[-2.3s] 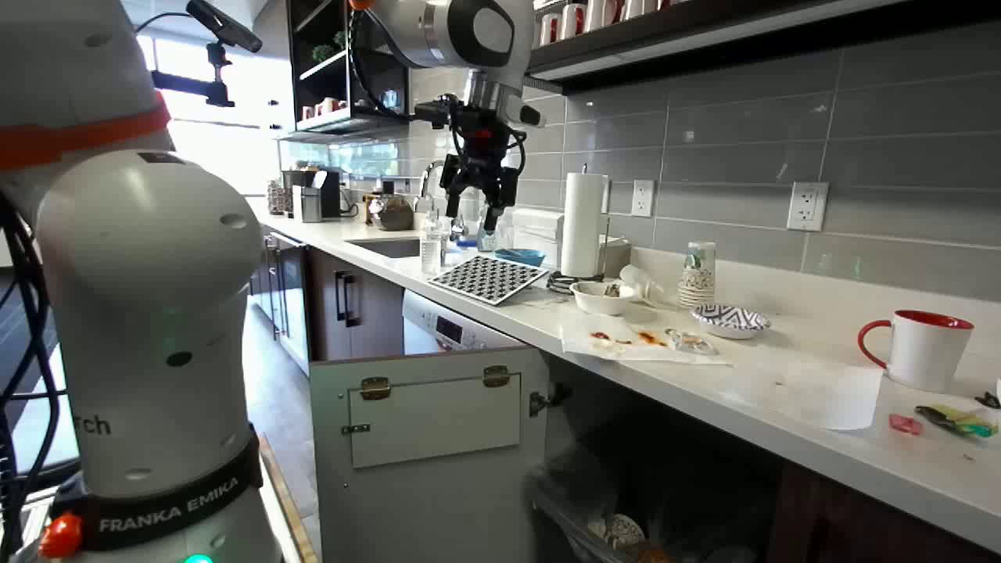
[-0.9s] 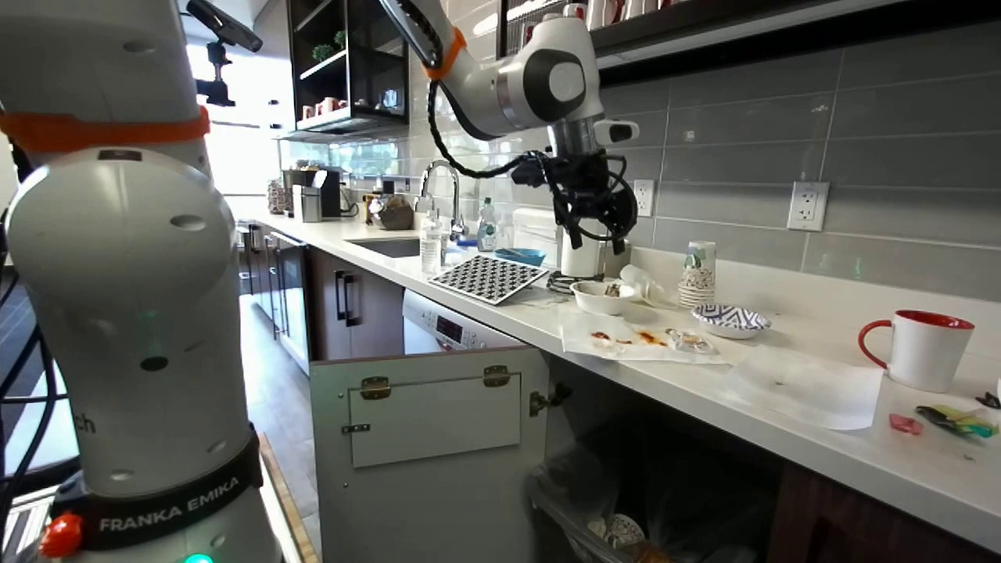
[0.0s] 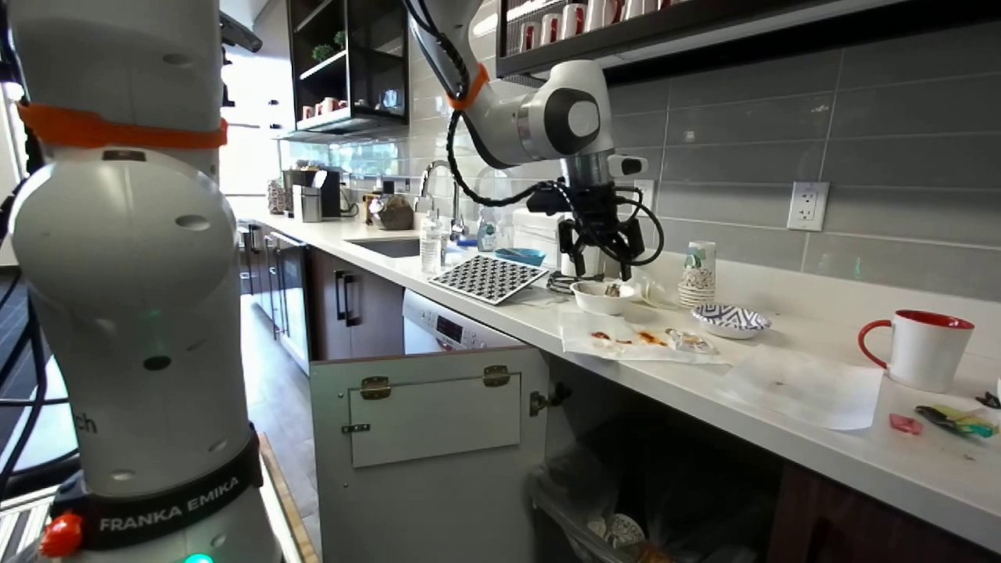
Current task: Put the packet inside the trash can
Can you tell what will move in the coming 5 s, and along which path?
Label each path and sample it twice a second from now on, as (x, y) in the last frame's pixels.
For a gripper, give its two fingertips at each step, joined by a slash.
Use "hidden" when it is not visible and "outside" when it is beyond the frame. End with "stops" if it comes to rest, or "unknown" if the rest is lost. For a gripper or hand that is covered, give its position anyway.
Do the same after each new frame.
gripper: (626, 279)/(584, 276) (665, 296)/(618, 296) (699, 312)/(650, 313) (708, 328)/(668, 329) (704, 338)/(682, 338) (710, 339)/(680, 339) (697, 340)/(696, 340) (698, 340)/(697, 340) (712, 331)/(692, 331) (723, 337)/(683, 338) (713, 342)/(701, 342)

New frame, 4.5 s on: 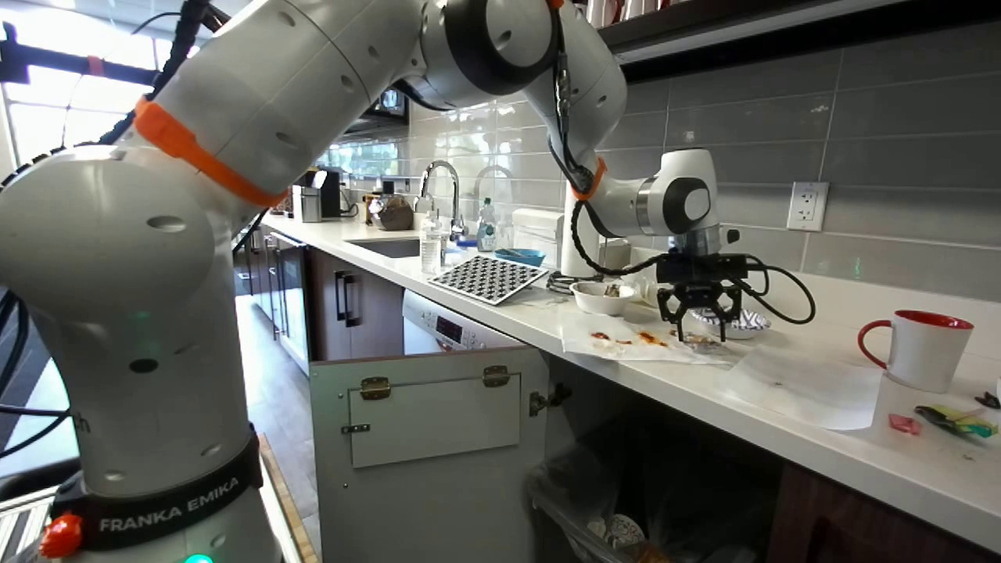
small silvery sauce packet: (694, 342) (701, 344) (704, 344) (704, 344) (707, 345) (710, 345) (713, 346) (715, 346) stops
gripper: (723, 338)/(683, 339) (713, 342)/(703, 342) (709, 339)/(709, 339) (732, 330)/(706, 331) (742, 342)/(709, 342) (741, 346)/(718, 346) (739, 347)/(724, 347) (731, 347)/(731, 347) (738, 341)/(722, 341) (741, 347)/(721, 345) (747, 351)/(723, 347)

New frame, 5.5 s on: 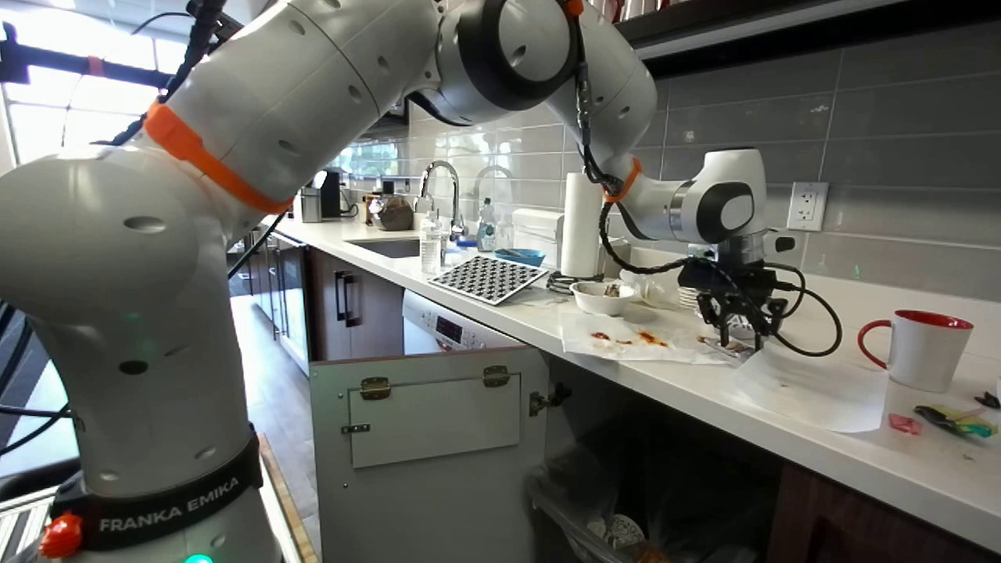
small silvery sauce packet: (726, 347) (728, 349) (730, 346) (728, 341) (726, 340) (716, 337) (696, 329) (668, 317) (637, 310) (613, 323) (590, 336)
gripper: (760, 350)/(727, 345) (759, 355)/(731, 350) (750, 353)/(741, 351) (746, 350)/(745, 350) (743, 349)/(741, 348) (728, 344)/(727, 344) (707, 333)/(705, 333) (679, 323)/(678, 323) (642, 307)/(641, 307) (608, 312)/(606, 312) (584, 337)/(582, 336)

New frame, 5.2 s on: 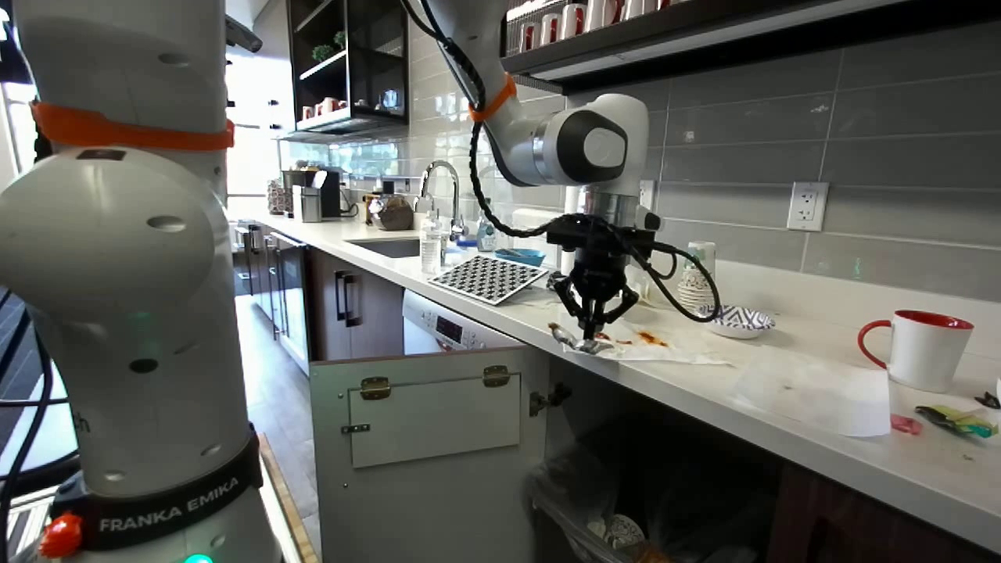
small silvery sauce packet: (580, 341) (576, 365) (563, 379) (563, 391) (573, 402) (585, 411) (600, 419) (609, 422) (611, 422) hidden hidden
gripper: (590, 345)/(588, 345) (587, 372)/(586, 372) (571, 383)/(570, 382) (570, 397)/(569, 397) (586, 408)/(585, 407) (593, 417)/(592, 416) (607, 424)/(606, 423) (610, 423)/(609, 423) (612, 424)/(606, 421) (623, 431)/(592, 418) (620, 451)/(574, 431)

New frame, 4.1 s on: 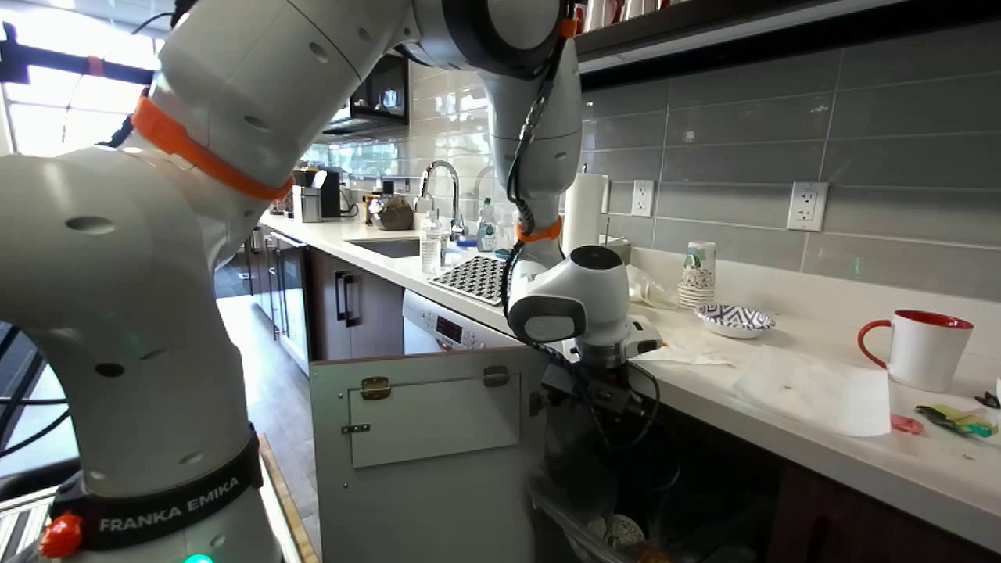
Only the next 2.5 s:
gripper: (613, 424)/(605, 421) (624, 432)/(590, 418) (620, 453)/(572, 433) (607, 448)/(557, 424) (589, 422)/(538, 395) (594, 375)/(541, 355)

